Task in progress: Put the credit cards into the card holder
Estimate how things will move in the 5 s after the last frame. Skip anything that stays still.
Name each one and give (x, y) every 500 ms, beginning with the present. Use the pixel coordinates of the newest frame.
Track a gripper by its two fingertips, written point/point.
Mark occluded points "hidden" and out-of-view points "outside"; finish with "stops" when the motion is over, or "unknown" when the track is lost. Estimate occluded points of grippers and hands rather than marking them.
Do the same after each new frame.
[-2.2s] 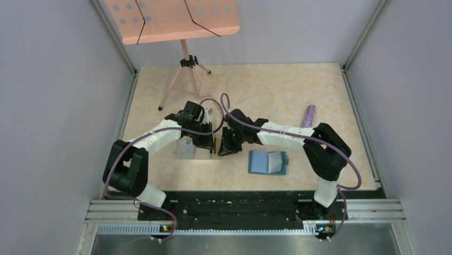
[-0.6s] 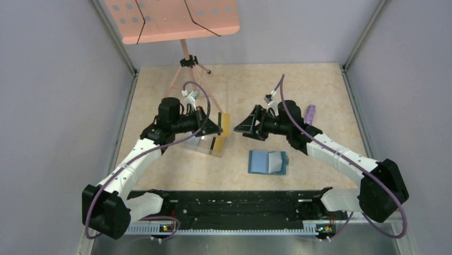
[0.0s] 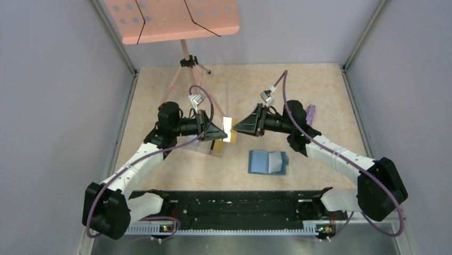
gold credit card with black stripe: (230, 130) (230, 131) (252, 137) (271, 154) (275, 161) (270, 163) (267, 163) (270, 164) (268, 165) (271, 161) (269, 164)
robot's left gripper: (227, 135)/(227, 135) (227, 136)/(228, 135) (234, 146)/(237, 144) (243, 156)/(246, 156) (239, 162)/(242, 162) (240, 164)/(242, 164) (240, 164)/(242, 164) (241, 166)/(242, 166) stops
robot's right gripper: (233, 126)/(235, 128) (230, 129)/(230, 129) (254, 134)/(254, 134) (274, 153)/(274, 153) (275, 158)/(275, 158) (270, 161)/(270, 161) (267, 161)/(267, 161) (271, 162)/(271, 162) (270, 163)/(270, 163) (271, 159)/(271, 159) (269, 163)/(270, 163)

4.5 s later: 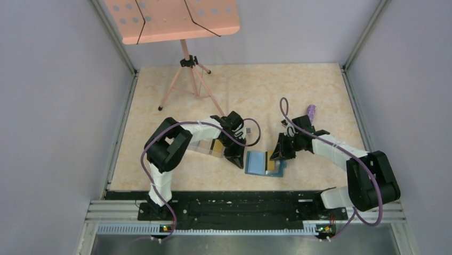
gold credit card with black stripe: (271, 161) (268, 164) (266, 164) (264, 164) (261, 163) (258, 163) (261, 163) (259, 163) (255, 163) stops
robot's right gripper: (271, 159)/(271, 159) (269, 163)/(269, 163) (266, 162)/(266, 162) (265, 162)/(265, 162) (260, 162)/(260, 162) (257, 160)/(263, 161) (259, 161)/(269, 163) (260, 161)/(261, 161) (256, 160)/(259, 161) (254, 160)/(260, 162) (258, 167)/(261, 168)

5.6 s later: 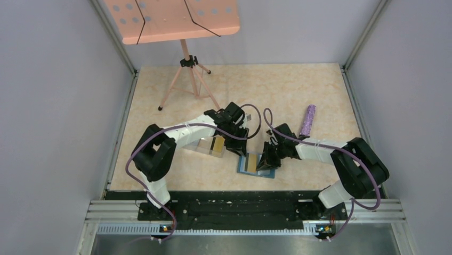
robot's left gripper: (241, 155)/(246, 156) (241, 159)/(246, 160) (242, 161)/(246, 162) (244, 164)/(244, 164) (247, 164)/(249, 164) (241, 160)/(246, 161) (242, 163)/(247, 164) (248, 164)/(251, 164) (243, 160)/(247, 160) stops

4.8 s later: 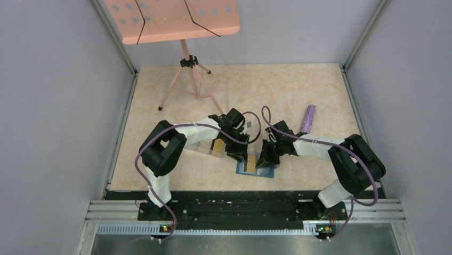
gold credit card with black stripe: (218, 144) (218, 144) (218, 144) (218, 144) (218, 144) (217, 144) (213, 145) (210, 145) stops
blue card holder: (256, 165) (255, 165) (250, 165) (244, 165) stops
clear plastic card tray: (205, 142) (205, 142) (205, 142) (205, 142) (205, 142) (203, 142) (199, 143) (196, 146) (195, 146) stops
robot's left gripper: (242, 161)/(247, 161) (246, 162)/(249, 162) (242, 162)/(242, 162) (246, 160)/(252, 160) (251, 161)/(256, 161) (221, 129)/(226, 127) (199, 134)/(205, 133) (200, 146)/(206, 145) (199, 150)/(205, 149) (205, 149)/(209, 149) (197, 145)/(203, 144)
robot's right gripper: (257, 167)/(257, 167) (256, 166)/(256, 166) (254, 163)/(254, 163) (252, 154)/(254, 155) (255, 152)/(259, 154) (232, 143)/(242, 145) (213, 147)/(218, 147) (216, 147)/(217, 147) (212, 153)/(216, 153) stops

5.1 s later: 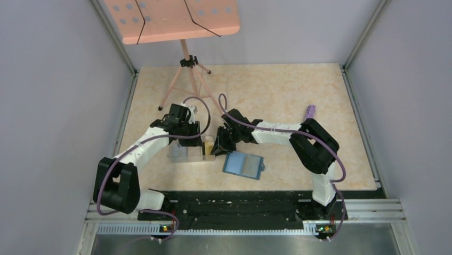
gold credit card with black stripe: (208, 148) (208, 148) (209, 149) (210, 149) (211, 149) (212, 149) (213, 148) (213, 148) (210, 144) (210, 138) (231, 140)
robot's left gripper: (196, 145)/(202, 145) (199, 155)/(204, 154) (203, 154)/(204, 154) (203, 151)/(204, 151) (204, 154)/(205, 154) (205, 154)/(205, 154) (210, 150)/(210, 150) (211, 152)/(213, 152) (209, 153)/(209, 153) (205, 139)/(205, 139) (229, 143)/(229, 143)
robot's right gripper: (211, 154)/(214, 155) (211, 155)/(214, 156) (211, 155)/(214, 156) (211, 155)/(214, 156) (212, 156)/(215, 157) (212, 157)/(215, 158) (212, 157)/(215, 158) (212, 157)/(215, 158) (212, 156)/(215, 157) (217, 137)/(229, 140) (240, 144)/(244, 147)

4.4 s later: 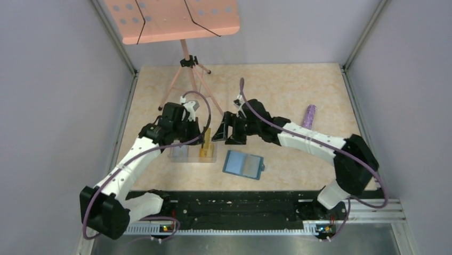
gold credit card with black stripe: (207, 138) (229, 140) (232, 139) (232, 139) (232, 140) (232, 141) (232, 140) (234, 141) (242, 148) (253, 159) (257, 162)
robot's left gripper: (204, 141)/(204, 141) (228, 143)/(228, 143) (229, 141)/(229, 141) (228, 141)/(228, 141) (228, 145)/(228, 145) (227, 144)/(227, 144) (228, 142)/(228, 142) (228, 142)/(228, 142) (219, 153)/(225, 151) (222, 155)/(231, 156) (229, 164)/(236, 164)
robot's right gripper: (213, 139)/(225, 142) (240, 143)/(245, 146) (237, 142)/(238, 144) (236, 140)/(238, 143) (232, 136)/(233, 138) (229, 136)/(231, 139) (230, 138)/(231, 140) (232, 141)/(232, 141) (242, 150)/(242, 150) (254, 161)/(254, 161) (259, 162)/(259, 162)

